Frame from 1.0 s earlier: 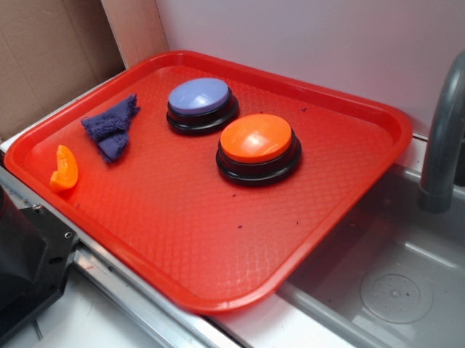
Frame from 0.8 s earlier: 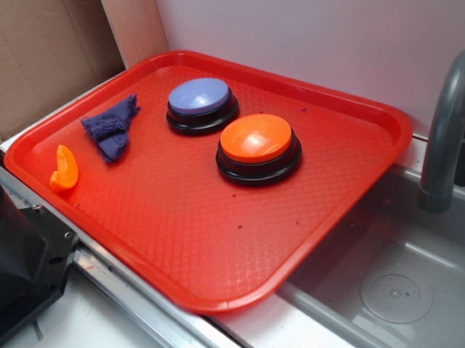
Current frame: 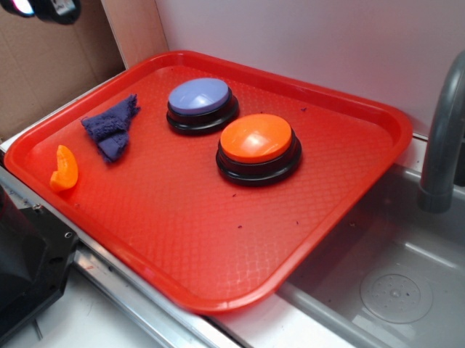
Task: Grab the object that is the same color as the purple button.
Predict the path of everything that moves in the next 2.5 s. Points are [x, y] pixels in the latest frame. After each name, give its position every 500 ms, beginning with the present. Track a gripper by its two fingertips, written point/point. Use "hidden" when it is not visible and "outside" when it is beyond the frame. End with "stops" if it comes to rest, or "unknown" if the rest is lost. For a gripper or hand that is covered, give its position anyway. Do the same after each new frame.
purple cloth: [111, 128] [111, 128] [111, 128] [110, 128] [106, 130] [101, 132]
robot's right gripper: [39, 18]/[71, 23] [72, 55]/[104, 62] [101, 93]/[131, 102] [111, 117]/[141, 125] [117, 120]/[137, 125] [116, 122]/[130, 124]

